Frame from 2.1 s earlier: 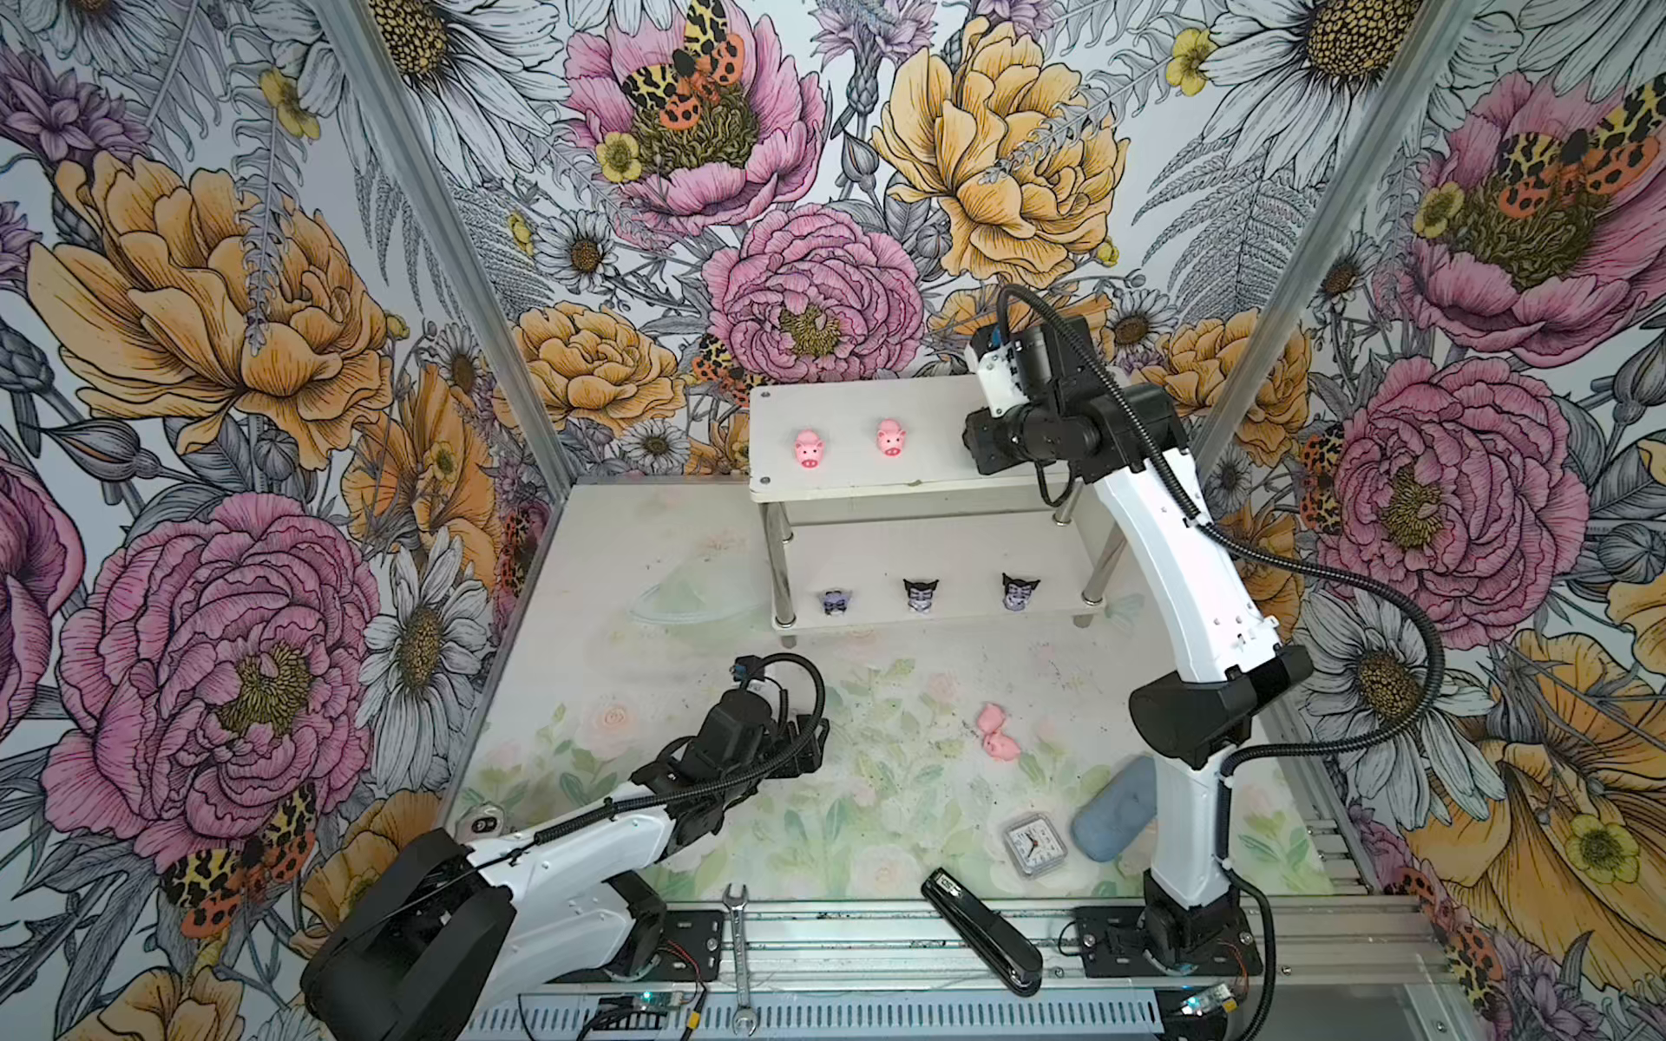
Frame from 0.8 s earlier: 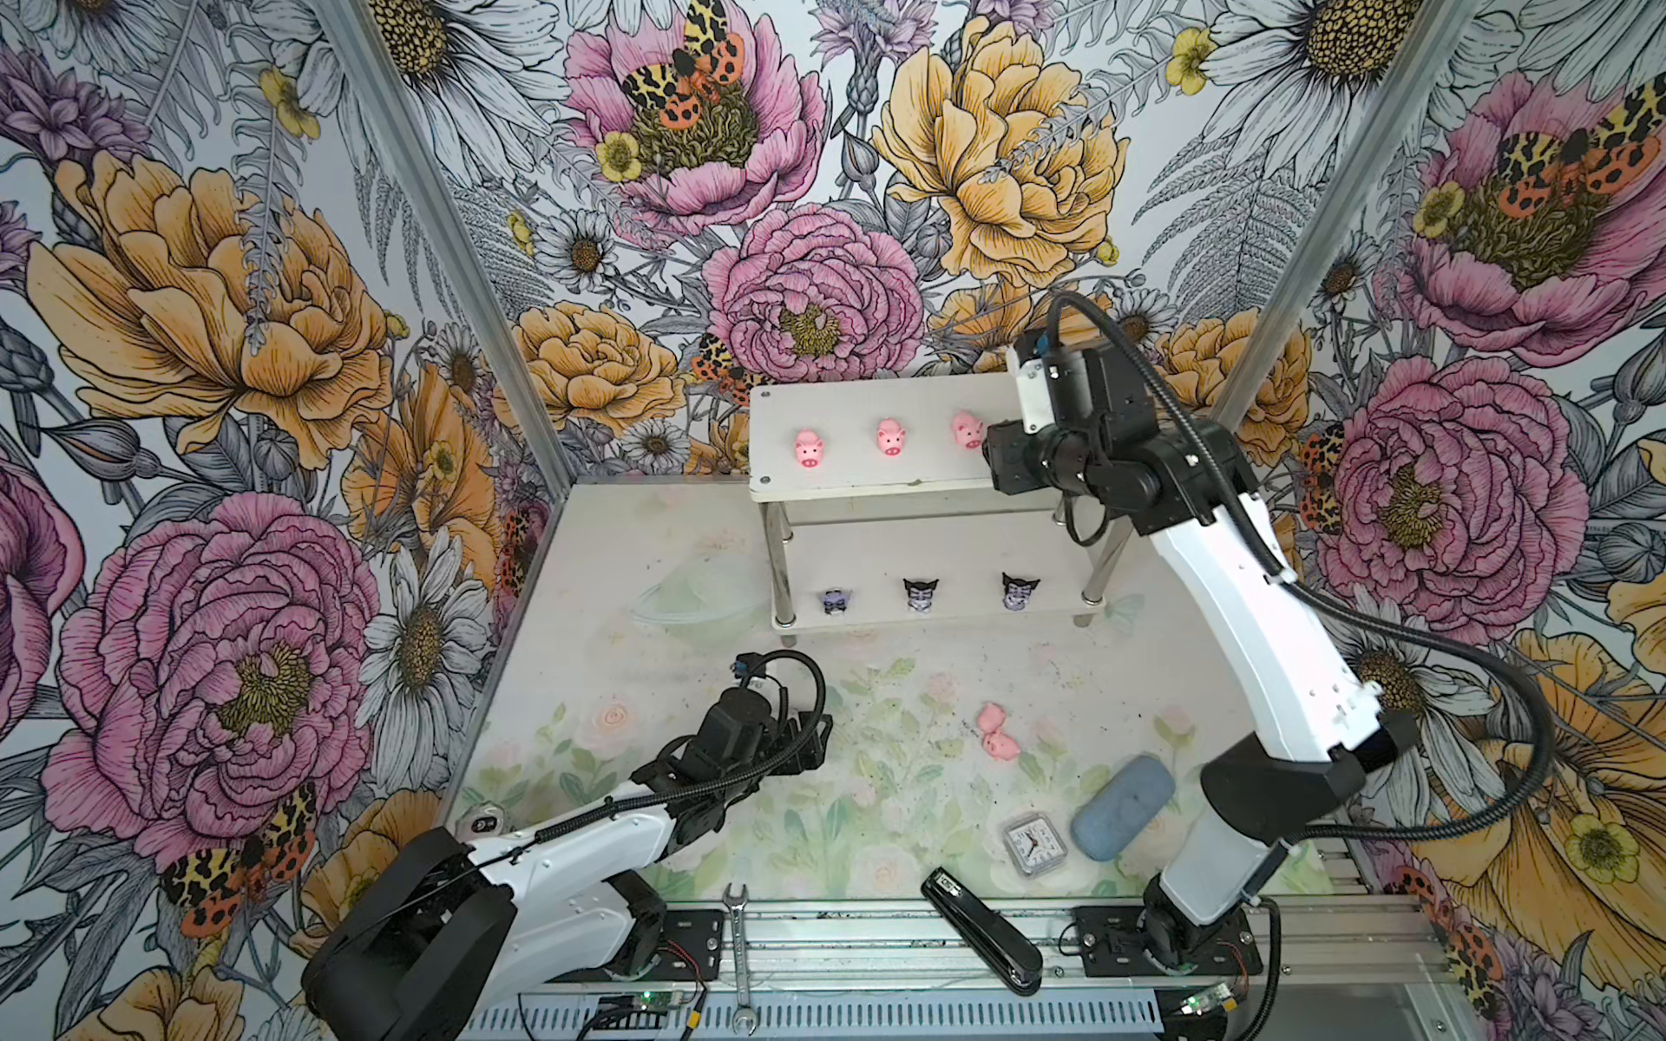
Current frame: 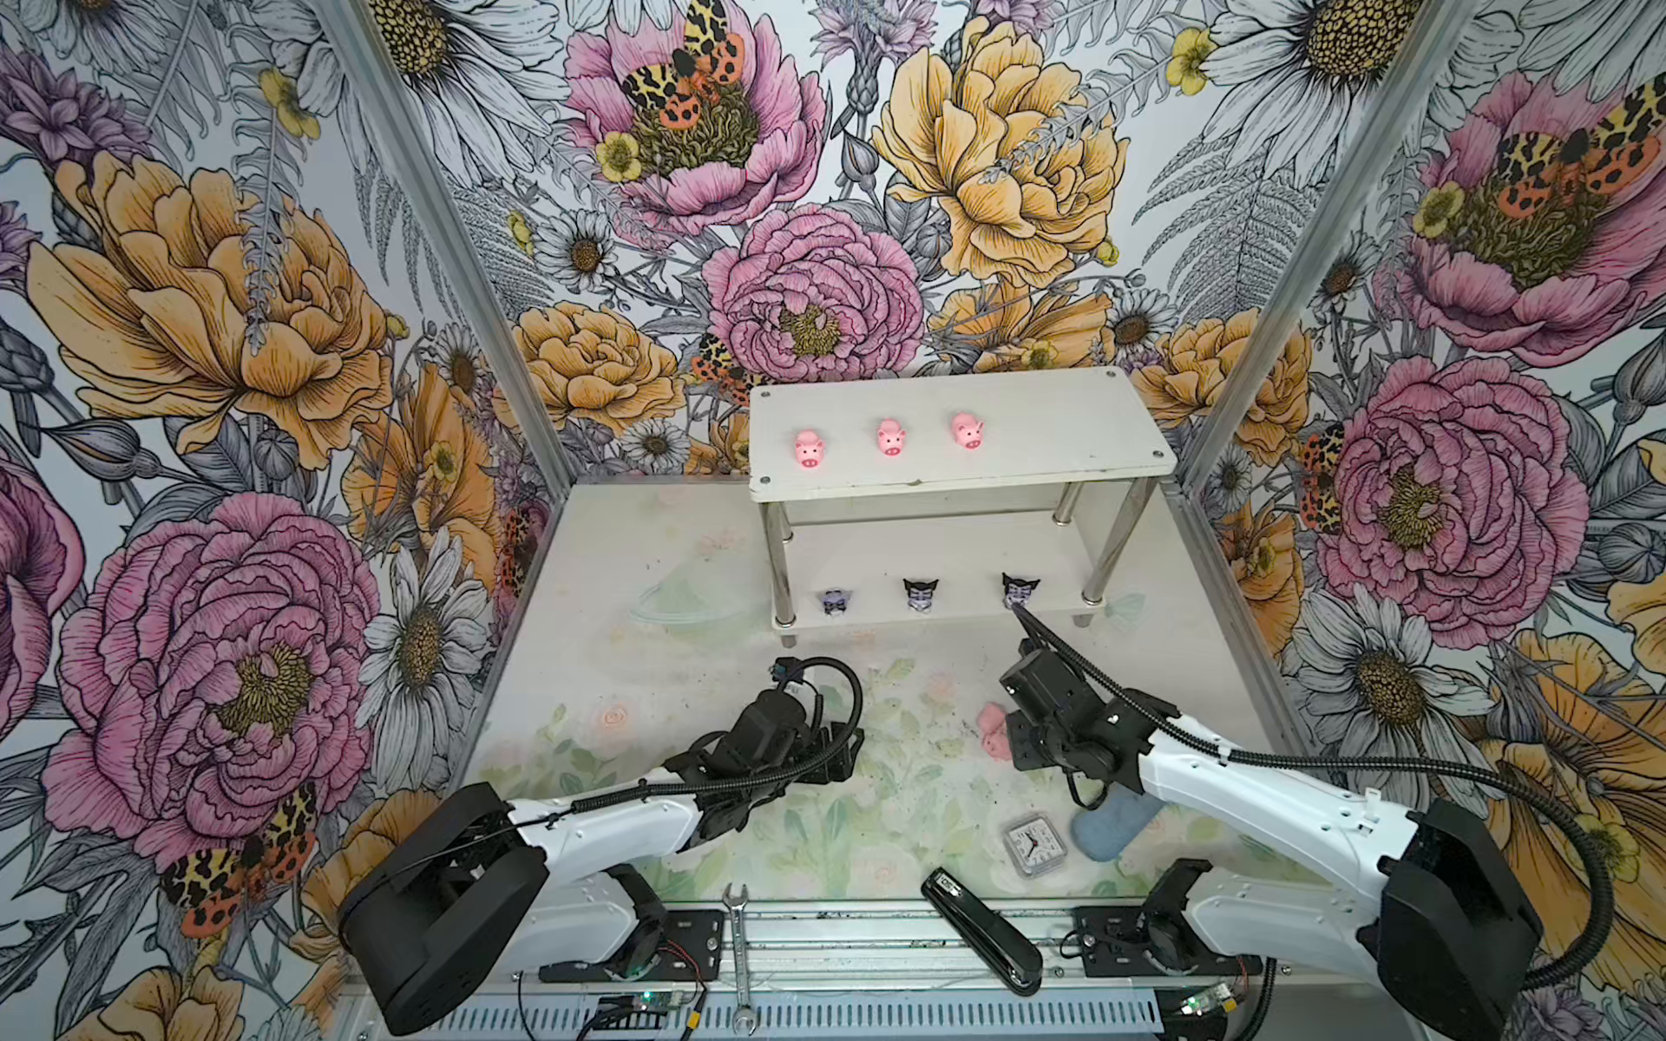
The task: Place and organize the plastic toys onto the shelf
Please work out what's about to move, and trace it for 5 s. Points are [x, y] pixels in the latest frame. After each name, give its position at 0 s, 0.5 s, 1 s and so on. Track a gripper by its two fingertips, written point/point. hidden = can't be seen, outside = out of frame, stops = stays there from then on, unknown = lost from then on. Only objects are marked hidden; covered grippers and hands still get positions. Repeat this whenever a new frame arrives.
pink toy pig: [1000, 744] [992, 744] [964, 740] [958, 739] hidden hidden hidden [984, 677] [1056, 532] [1065, 432] hidden
pink toy pig: [989, 718] [987, 718] [948, 694] stops
robot's right gripper: [1020, 734]/[1038, 731] [1012, 754]/[1013, 754] [948, 707]/[949, 707] [944, 707]/[971, 704] [941, 746]/[975, 738] [911, 764]/[945, 753] [916, 747]/[932, 743] [960, 714]/[971, 712] [1059, 535]/[1073, 533] [1059, 427]/[1073, 424] [1043, 437]/[1056, 434]

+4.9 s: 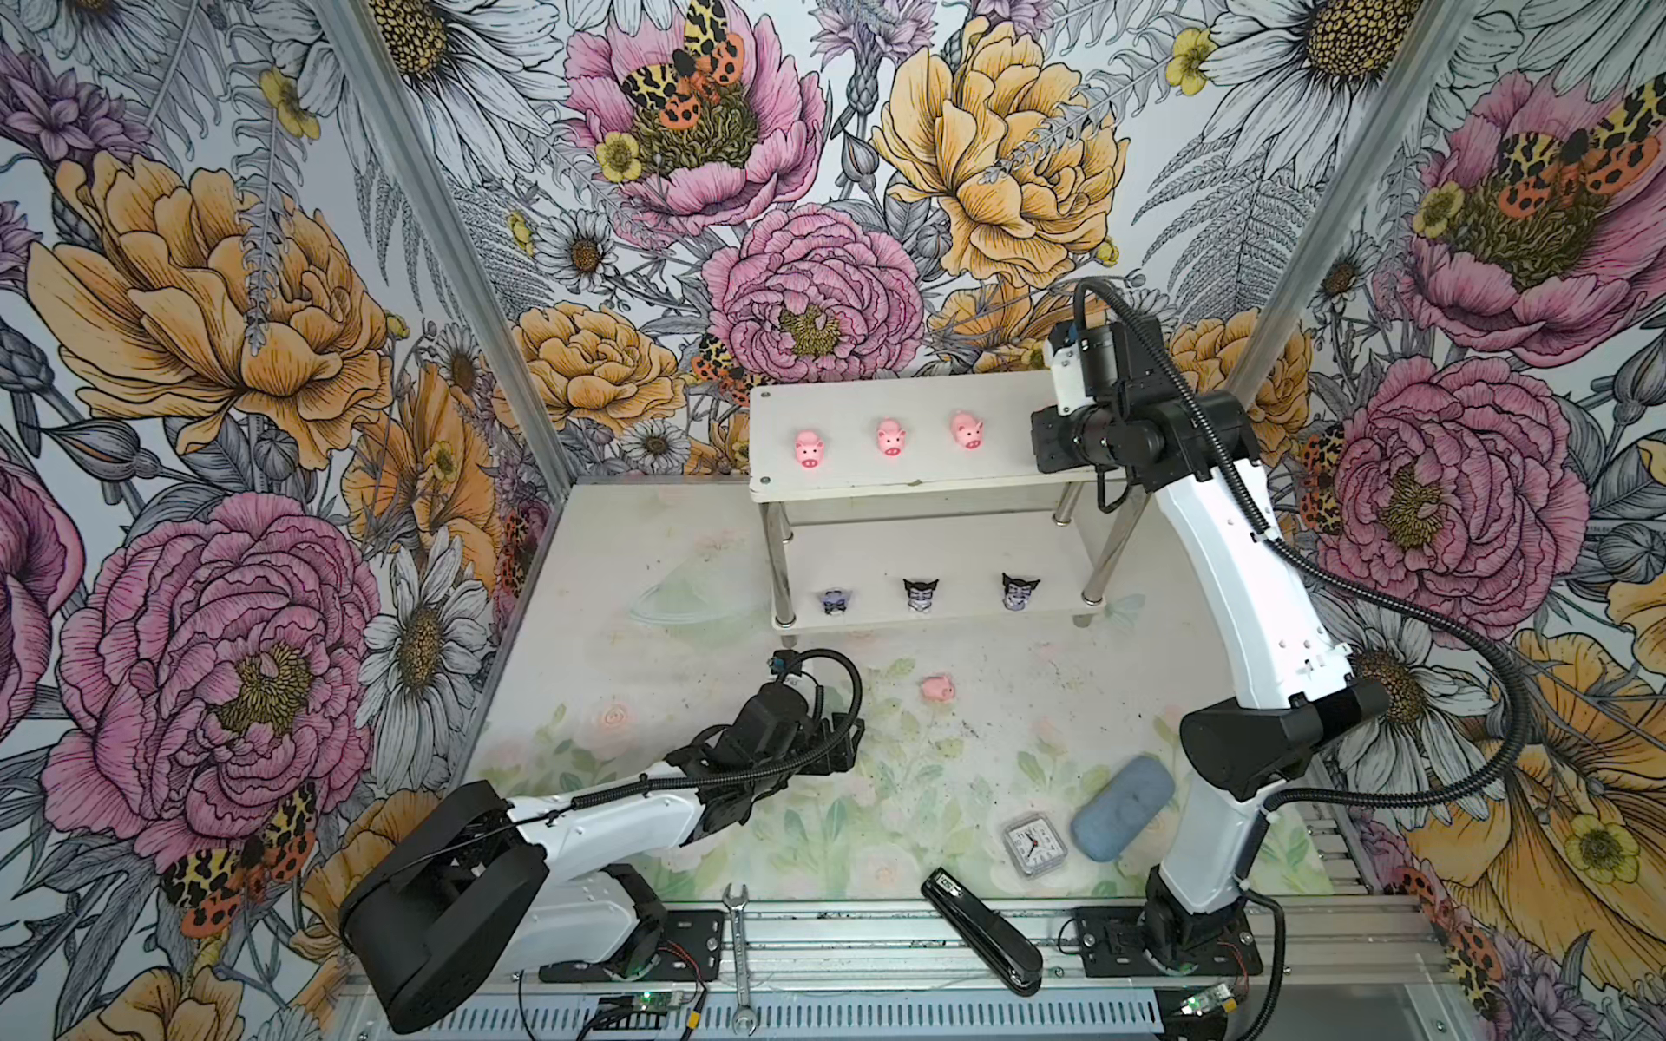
robot's right gripper: [1043, 434]/[1056, 431] [1042, 437]/[1058, 434] [1043, 428]/[1063, 424] [1033, 428]/[1070, 422] [1030, 426]/[1052, 422] [1028, 426]/[1049, 421] [1023, 429]/[1061, 420] [1026, 437]/[1066, 428] [1040, 487]/[1085, 476] [975, 714]/[1003, 702] [942, 731]/[979, 715]

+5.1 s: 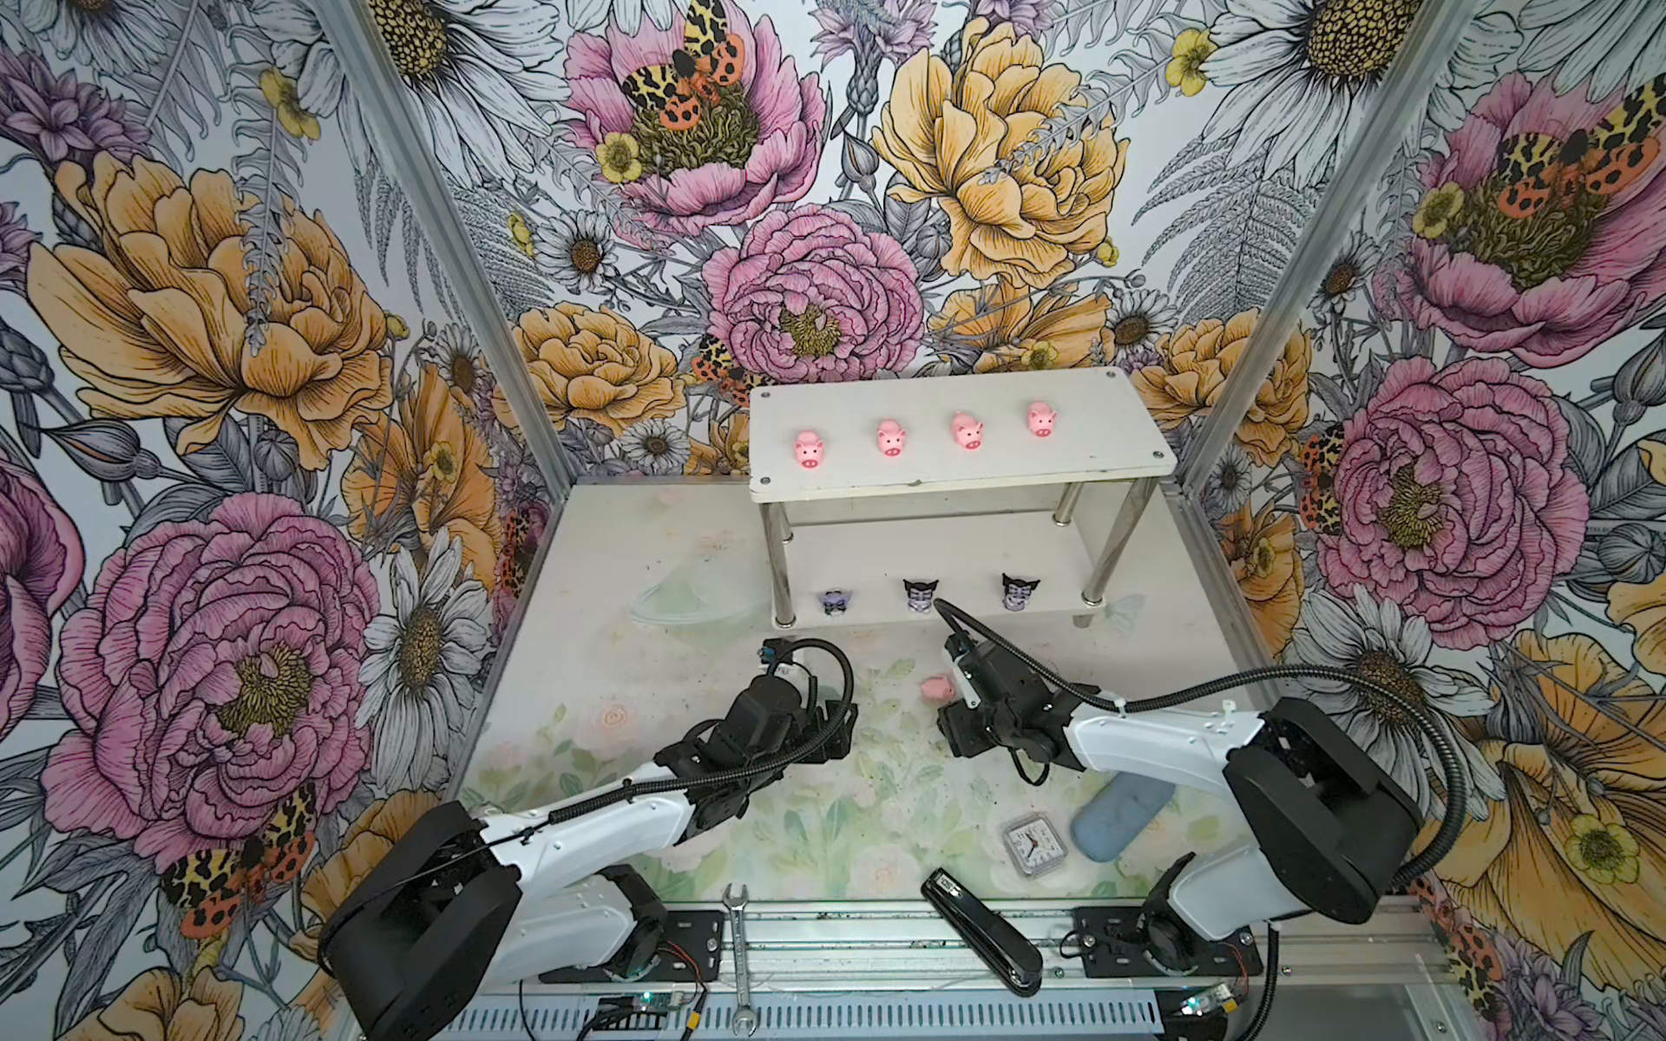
pink toy pig: [937, 687] [934, 684] hidden [1099, 528] hidden hidden hidden hidden hidden hidden [1106, 411]
robot's right gripper: [941, 724]/[977, 709] [922, 690]/[946, 681] [940, 694]/[953, 690] [1031, 617]/[1047, 614] [1101, 442]/[1119, 441] [1128, 411]/[1143, 411] [1111, 420]/[1125, 420] [1105, 415]/[1118, 416] [1100, 411]/[1117, 411] [1088, 412]/[1125, 411] [1103, 405]/[1150, 404]

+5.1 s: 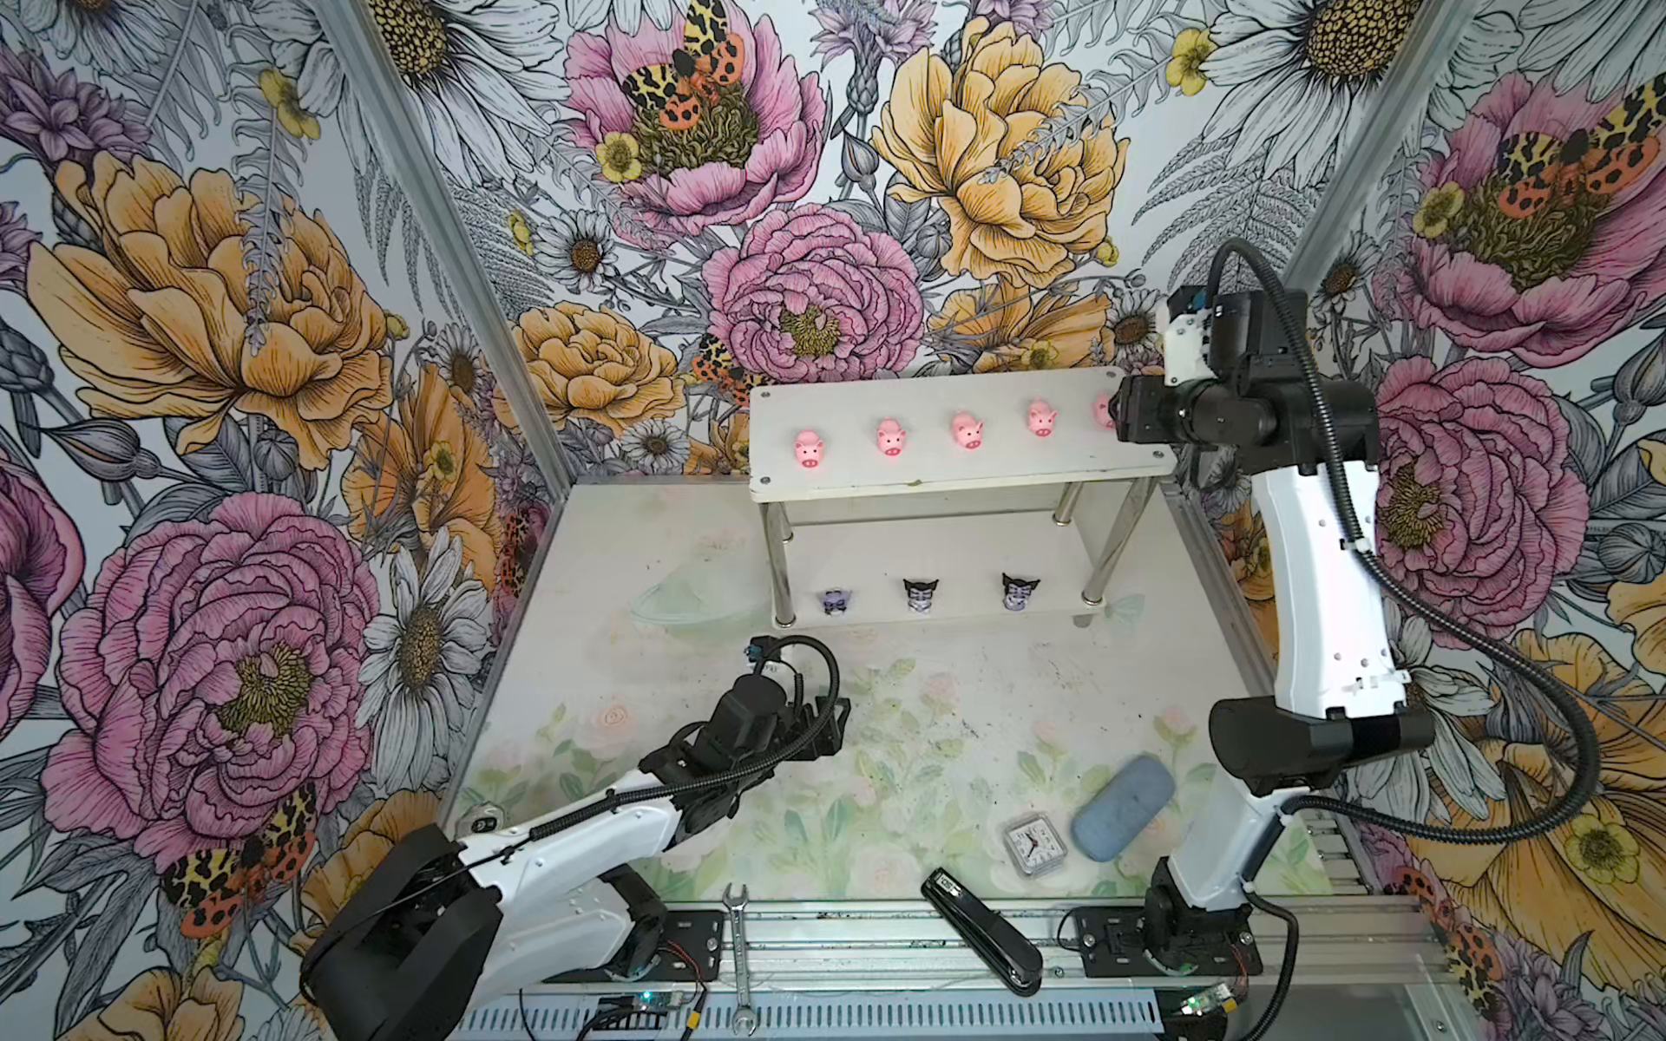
robot's left gripper: [796, 707]/[848, 705] [748, 693]/[806, 688] [650, 666]/[718, 643] [599, 664]/[668, 635] [609, 662]/[679, 637] [644, 632]/[713, 614] [686, 610]/[755, 601] [678, 576]/[748, 564] [697, 602]/[762, 592] [712, 619]/[774, 611] [713, 620]/[773, 611]
robot's right gripper: [1114, 406]/[1163, 405] [1103, 544]/[1154, 542] [1071, 618]/[1138, 618] [1084, 627]/[1154, 632] [1083, 623]/[1153, 628] [1072, 609]/[1122, 611] [1065, 593]/[1102, 592] [1042, 515]/[1084, 509] [841, 469]/[880, 453] [783, 451]/[831, 431] [784, 441]/[830, 425]

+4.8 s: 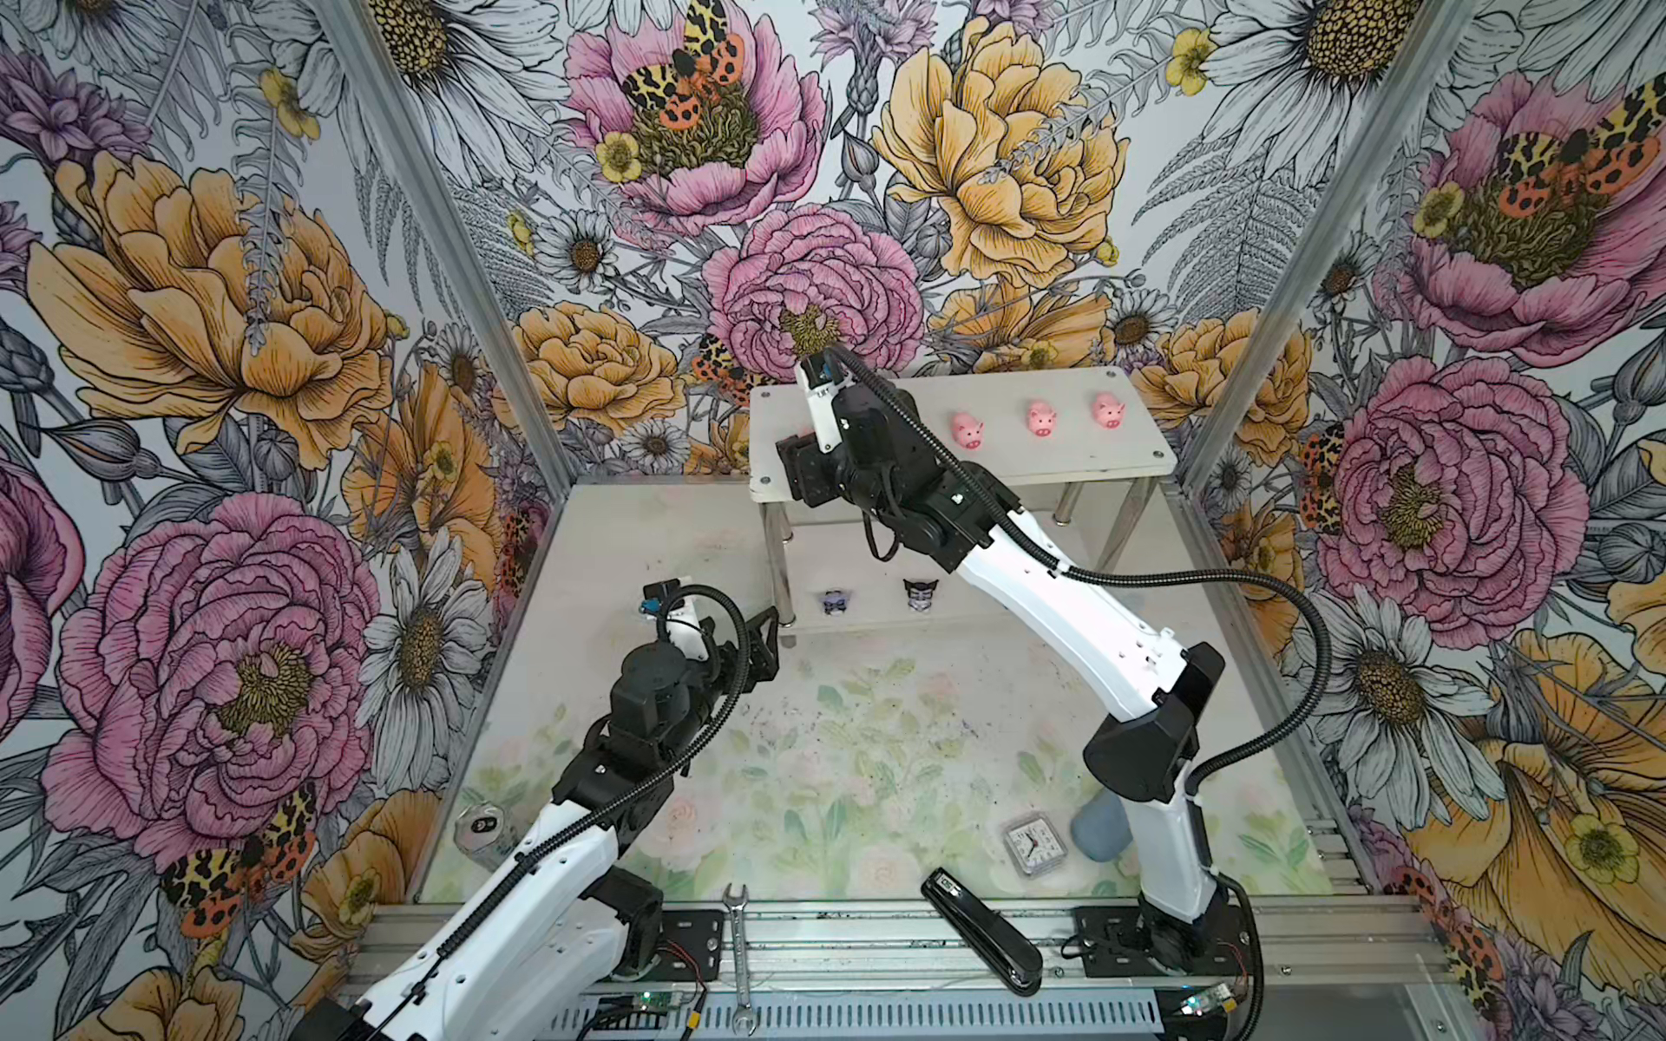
robot's right gripper: [782, 445]/[830, 427] [791, 445]/[829, 431] [796, 446]/[822, 437] [792, 453]/[812, 446] [792, 460]/[812, 454] [781, 456]/[827, 443] [829, 418]/[882, 405] [883, 412]/[941, 404] [869, 431]/[916, 424] [879, 431]/[901, 428] [876, 440]/[896, 438]

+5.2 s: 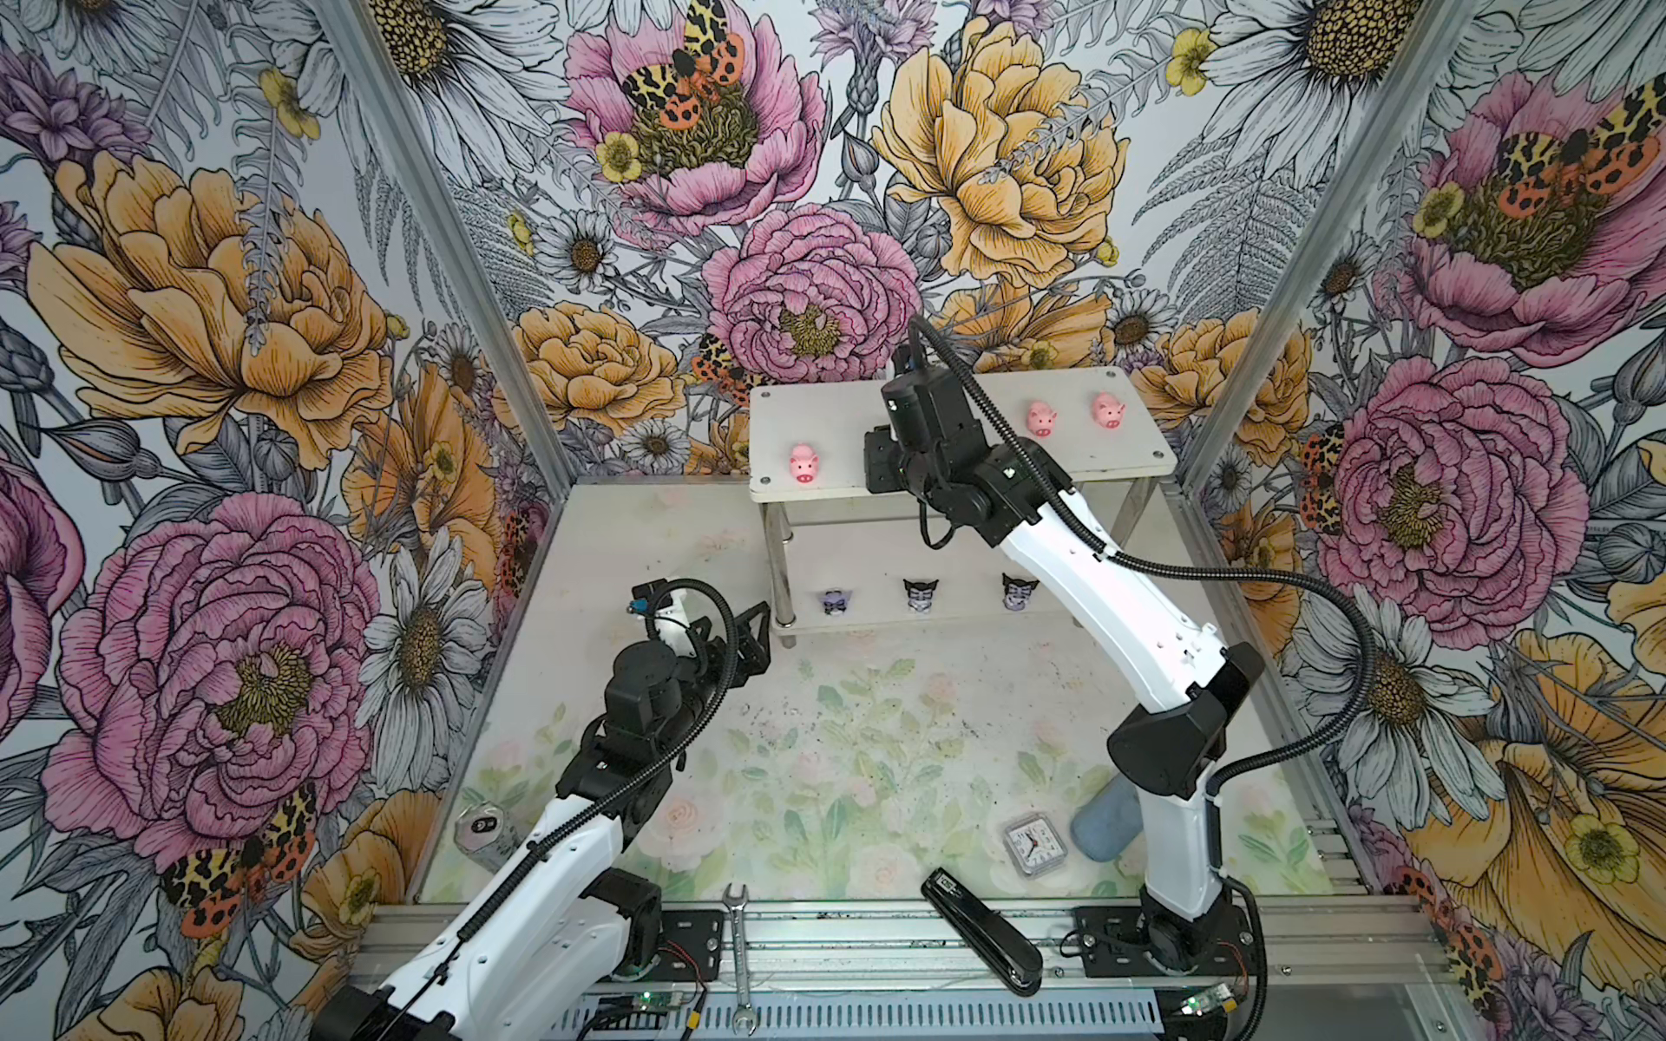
robot's right gripper: [876, 444]/[896, 442] [880, 448]/[902, 446] [863, 449]/[915, 446] [887, 432]/[946, 427] [960, 399]/[1020, 400] [945, 422]/[994, 422] [959, 421]/[979, 423] [958, 439]/[976, 439] [952, 443]/[993, 444] [951, 434]/[1007, 436] [1018, 395]/[1076, 400]

